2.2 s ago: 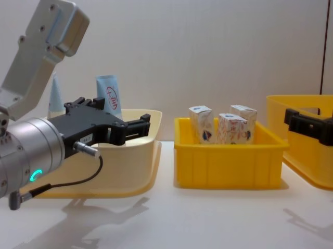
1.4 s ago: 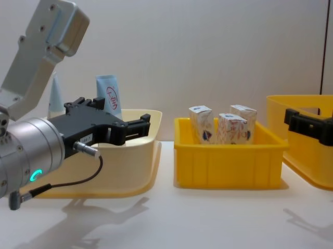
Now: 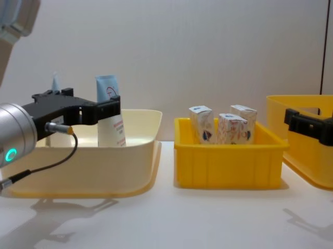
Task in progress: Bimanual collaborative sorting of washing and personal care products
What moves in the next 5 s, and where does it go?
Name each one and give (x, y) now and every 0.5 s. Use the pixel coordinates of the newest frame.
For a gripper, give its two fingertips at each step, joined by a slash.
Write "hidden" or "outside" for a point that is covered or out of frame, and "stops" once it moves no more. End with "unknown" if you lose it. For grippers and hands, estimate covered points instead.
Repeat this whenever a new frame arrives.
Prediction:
blue and white facial cleanser tube: (111, 124) (111, 124) (111, 124) (110, 124) (108, 124) (104, 120) (106, 96) (131, 79) (157, 62) (166, 58) (172, 56)
left gripper: (118, 105)/(69, 95) (114, 99)/(68, 96) (121, 103)/(78, 101) (123, 108)/(86, 106) (120, 111)/(94, 109) (114, 106)/(102, 105) (115, 81)/(103, 81) (141, 61)/(129, 63) (166, 42)/(154, 45) (176, 36)/(164, 40) (182, 34)/(169, 39)
right gripper: (288, 117)/(332, 109) (288, 117)/(332, 109) (288, 117)/(332, 109) (288, 117)/(332, 109) (288, 117)/(332, 109) (288, 117)/(332, 109) (288, 117)/(332, 109) (288, 117)/(332, 109) (288, 117)/(332, 109) (265, 111)/(312, 103) (237, 104)/(286, 95)

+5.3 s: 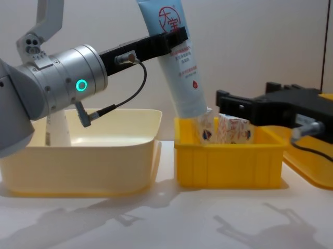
blue and white facial cleanser tube: (175, 56) (176, 56) (176, 56) (176, 56) (175, 56) (175, 56) (175, 56) (178, 56) (187, 55) (225, 46) (280, 30)
left gripper: (185, 33)/(172, 38) (186, 33)/(173, 38) (186, 33)/(173, 38) (186, 33)/(173, 38) (186, 33)/(173, 38) (186, 33)/(173, 38) (186, 33)/(173, 38) (188, 33)/(171, 38) (195, 31)/(166, 38) (199, 30)/(162, 39) (199, 30)/(162, 39)
right gripper: (220, 99)/(271, 90) (194, 96)/(248, 82) (178, 91)/(233, 73) (171, 90)/(226, 72) (166, 94)/(220, 76) (162, 97)/(213, 79) (160, 97)/(203, 82) (163, 96)/(200, 83) (173, 94)/(209, 82) (211, 85)/(247, 74) (264, 69)/(299, 60)

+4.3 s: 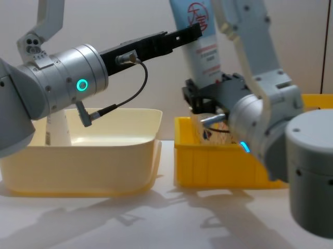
blue and white facial cleanser tube: (201, 53) (262, 36) (307, 20) hidden hidden hidden hidden hidden hidden hidden hidden
left gripper: (199, 30)/(162, 39) (199, 30)/(162, 39) (199, 30)/(162, 39) (199, 30)/(162, 39) (199, 30)/(162, 39) (199, 30)/(162, 39) (199, 30)/(162, 39) (199, 30)/(162, 39) (199, 30)/(162, 39) (199, 30)/(162, 39) (191, 51)/(152, 54)
right gripper: (187, 91)/(224, 80) (247, 76)/(282, 66) (289, 57)/(326, 49) (332, 59)/(332, 52) outside outside outside outside outside outside outside

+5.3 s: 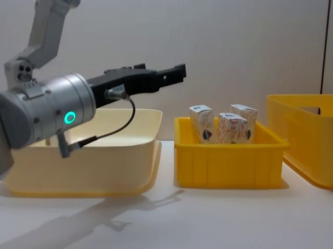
pink patterned soap box: (232, 144) (232, 144) (232, 144) (232, 144) (232, 144) (232, 144) (232, 144) (232, 144) (231, 144) (228, 138) (240, 107)
left gripper: (183, 72)/(141, 70) (163, 106)/(118, 94) (150, 121)/(104, 102) (147, 124)/(100, 104) stops
right gripper: outside (307, 93)/(332, 90) (290, 113)/(332, 106) (277, 110)/(324, 104) (259, 101)/(306, 96) (235, 102)/(280, 98) (219, 111)/(262, 107) (209, 120)/(252, 118) (209, 127)/(246, 126) (217, 123)/(237, 122) (231, 92)/(251, 91)

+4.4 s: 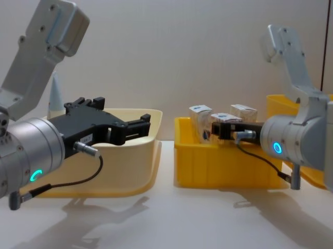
pink patterned soap box: (225, 144) (238, 113) (250, 83) (277, 59) (314, 38) (327, 52) (332, 74) (332, 100) hidden hidden hidden
right gripper: (214, 129)/(235, 128) (228, 98)/(248, 97) (241, 67)/(262, 67) (270, 41)/(289, 41) (310, 18)/(326, 19) (324, 34)/(332, 35) (332, 60)/(332, 60) (332, 74)/(332, 74) (325, 80)/(332, 79) (316, 77)/(332, 76) (306, 73)/(332, 72)

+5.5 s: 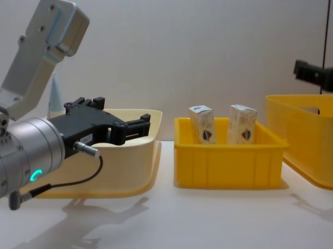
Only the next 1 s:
right gripper: (297, 69)/(332, 69) (288, 115)/(332, 108) (288, 117)/(332, 109)

